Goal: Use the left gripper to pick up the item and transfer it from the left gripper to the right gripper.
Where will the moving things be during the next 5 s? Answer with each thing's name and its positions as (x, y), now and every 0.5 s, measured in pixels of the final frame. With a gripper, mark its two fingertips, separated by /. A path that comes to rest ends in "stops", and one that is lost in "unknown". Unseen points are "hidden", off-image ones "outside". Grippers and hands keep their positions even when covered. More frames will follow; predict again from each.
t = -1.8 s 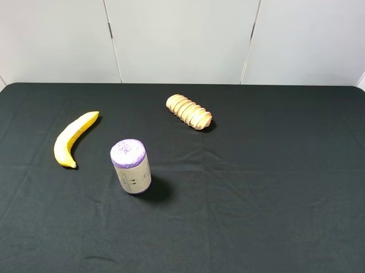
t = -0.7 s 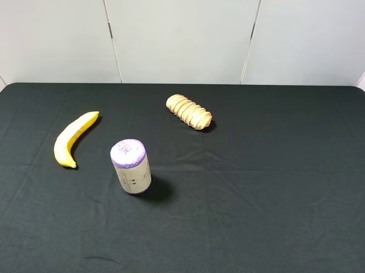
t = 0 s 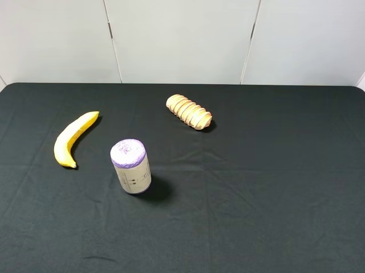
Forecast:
yellow banana: (71, 136) (71, 136) (71, 136) (71, 136) (71, 136) (71, 136) (71, 137) (75, 139) (72, 135) (57, 117) (55, 78)
left gripper: outside outside (0, 135)/(8, 131) (6, 145)/(44, 141) (23, 154)/(73, 150) (38, 159)/(77, 154) (50, 162)/(75, 158) (54, 162)/(72, 159) (47, 158)/(65, 156) (25, 140)/(47, 141) (16, 99)/(40, 104)

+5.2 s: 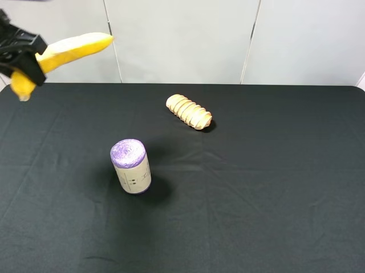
yellow banana: (58, 59) (116, 61) (180, 92) (222, 111) (233, 112) (234, 109) (234, 107) (234, 105) (234, 106) (234, 106) (233, 109)
left gripper: (17, 79)/(41, 86) (77, 77)/(96, 85) (139, 100)/(151, 109) (177, 115)/(185, 125) (189, 116)/(198, 127) (192, 114)/(200, 125) (192, 113)/(200, 125) (193, 113)/(201, 124) (204, 104)/(204, 134) (187, 91)/(181, 124) (140, 63)/(134, 95)
right gripper: outside (357, 143)/(364, 161) (298, 115)/(336, 133) (257, 106)/(284, 123) (244, 109)/(269, 125) (239, 112)/(258, 128) (244, 115)/(253, 122) stops

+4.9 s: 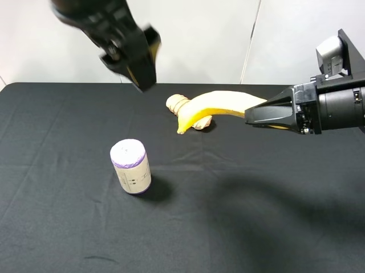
yellow banana: (233, 108) (234, 112) (234, 113) (234, 113) (234, 113) (234, 113) (252, 123) (272, 133) (280, 136) (279, 133) (279, 133)
left gripper: (149, 57)/(143, 92) (93, 94)/(86, 111) (16, 175)/(5, 191) outside outside outside outside outside outside outside outside
right gripper: (245, 117)/(253, 122) (246, 120)/(254, 126) (246, 121)/(254, 127) (246, 121)/(254, 127) (246, 121)/(254, 127) (246, 121)/(254, 127) (261, 129)/(271, 137) (277, 138)/(288, 146) (284, 138)/(296, 147) (285, 131)/(295, 141) (284, 127)/(297, 140)

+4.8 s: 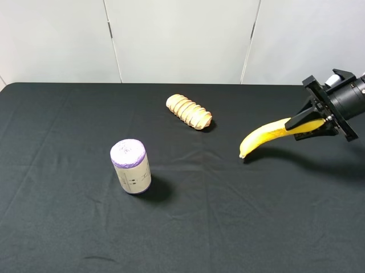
yellow banana: (278, 131) (279, 137) (281, 143) (287, 150) (293, 157) stops
right gripper: (285, 127)/(295, 138) (283, 128)/(302, 145) (283, 126)/(310, 148) (292, 114)/(323, 136) (302, 103)/(335, 123) outside outside outside outside outside outside

